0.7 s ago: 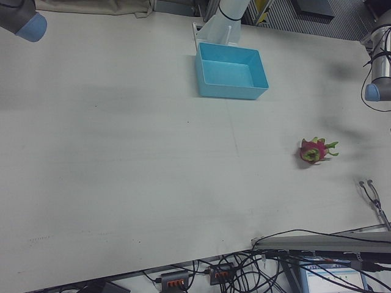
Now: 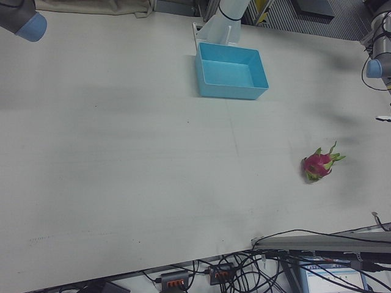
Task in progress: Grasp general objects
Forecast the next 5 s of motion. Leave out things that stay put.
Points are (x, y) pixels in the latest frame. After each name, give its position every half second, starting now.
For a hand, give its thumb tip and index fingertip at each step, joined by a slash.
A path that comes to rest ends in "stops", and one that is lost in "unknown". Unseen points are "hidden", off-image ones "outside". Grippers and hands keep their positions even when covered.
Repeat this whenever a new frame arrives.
pink dragon fruit: (319, 165) (319, 165) (318, 164) (318, 164) (318, 165) (319, 165) (320, 168) (321, 167) (322, 165) (321, 159) (309, 129)
white five-fingered robot hand: (376, 118)/(390, 153) (354, 125)/(369, 161) (332, 132)/(347, 170) (313, 139)/(328, 178) (312, 144)/(328, 183) (312, 150)/(328, 188) (311, 154)/(325, 190) (311, 153)/(325, 186) (312, 152)/(325, 182) (311, 145)/(322, 172) (302, 115)/(307, 142)

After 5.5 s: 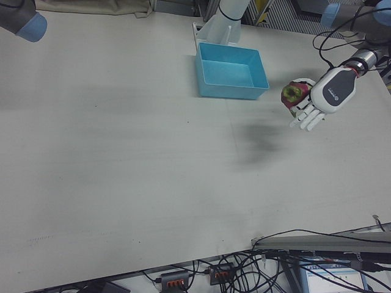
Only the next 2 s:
pink dragon fruit: (297, 98) (270, 68) (249, 55) (236, 66) (232, 73)
white five-fingered robot hand: (292, 82)/(291, 109) (270, 53)/(260, 76) (252, 40)/(238, 60) (252, 40)/(230, 63) (257, 40)/(228, 65)

